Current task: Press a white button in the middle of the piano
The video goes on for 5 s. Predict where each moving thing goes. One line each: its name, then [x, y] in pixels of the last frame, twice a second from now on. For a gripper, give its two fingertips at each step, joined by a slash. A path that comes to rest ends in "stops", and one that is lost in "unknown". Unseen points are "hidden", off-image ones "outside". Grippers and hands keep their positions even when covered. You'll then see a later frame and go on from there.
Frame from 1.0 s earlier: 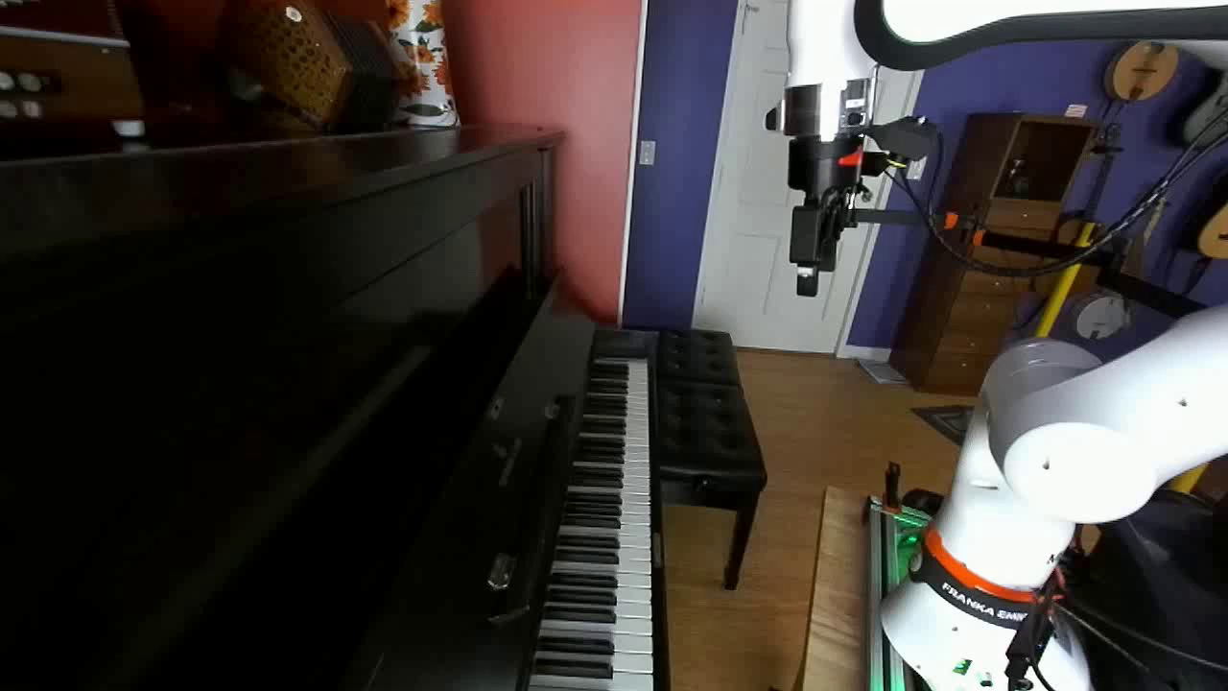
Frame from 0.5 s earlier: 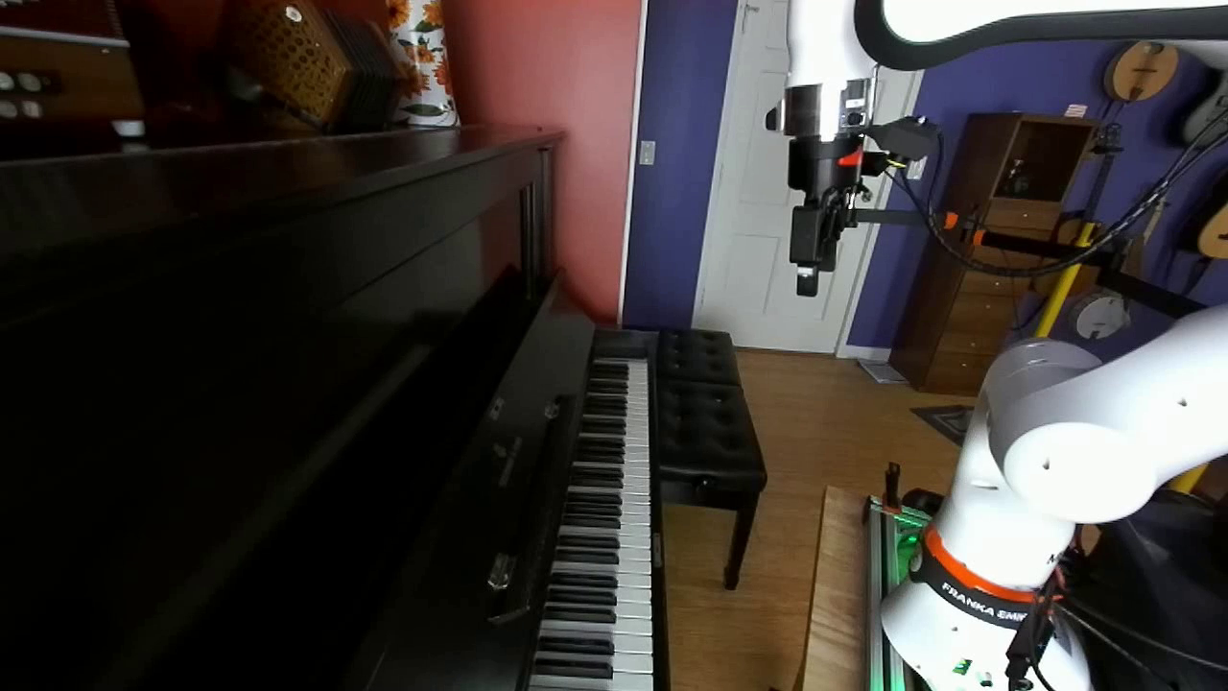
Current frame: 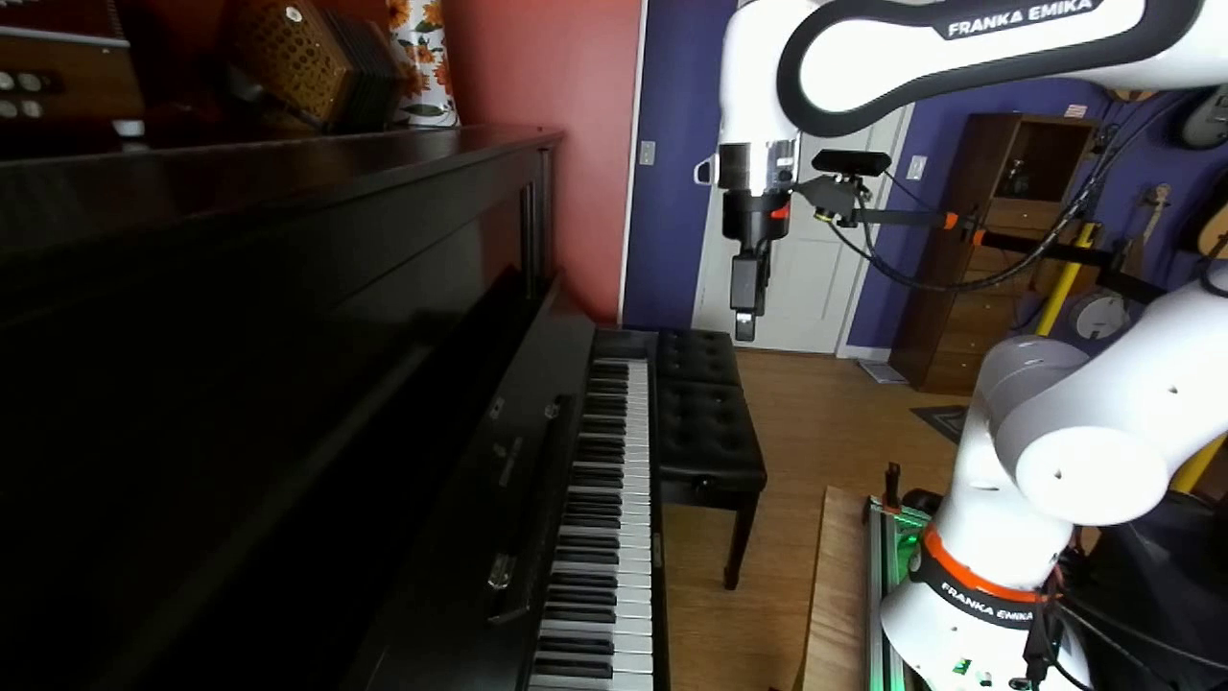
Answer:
gripper: [754, 317]/[745, 340] [702, 377]/[701, 403] [695, 400]/[696, 426] [692, 399]/[692, 426] [664, 424]/[662, 455] [656, 461]/[654, 480] [652, 479]/[652, 481] [648, 480]/[648, 480] [645, 487]/[645, 487] stops

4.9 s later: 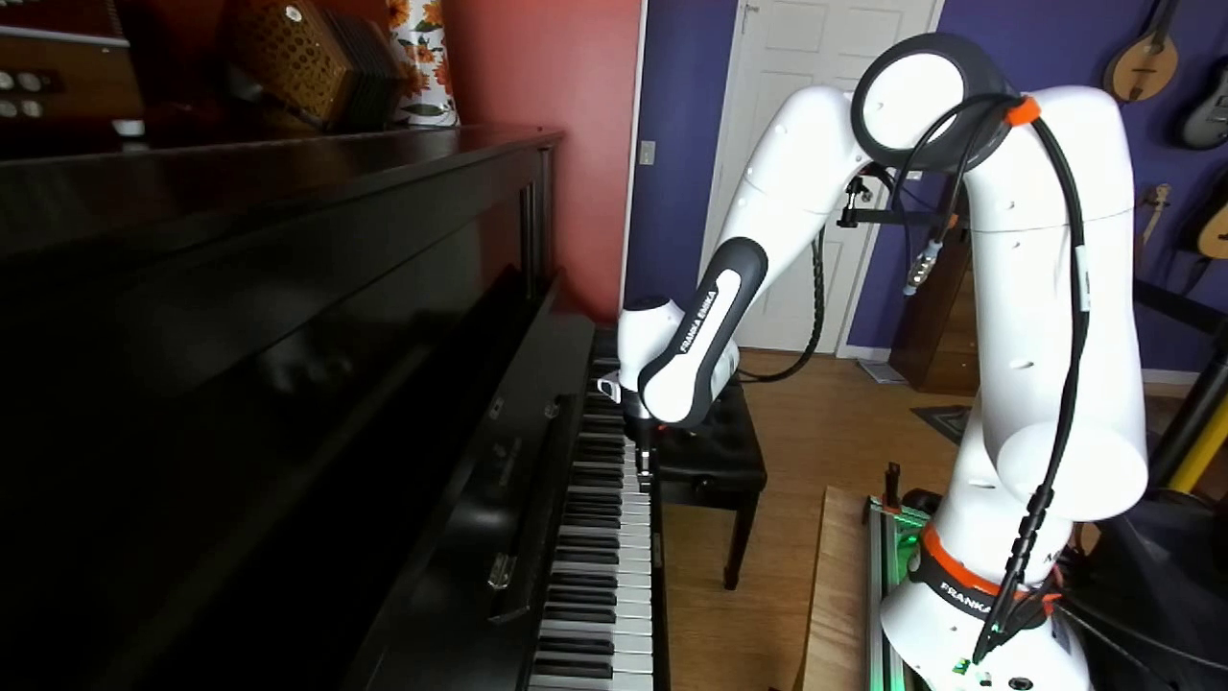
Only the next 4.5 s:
gripper: [644, 493]/[644, 494] [643, 494]/[643, 495] [645, 497]/[645, 497] [646, 499]/[646, 499] [646, 498]/[646, 499] [642, 486]/[642, 486] [635, 462]/[635, 473] [635, 436]/[635, 465] [636, 421]/[635, 455] [639, 409]/[638, 443]

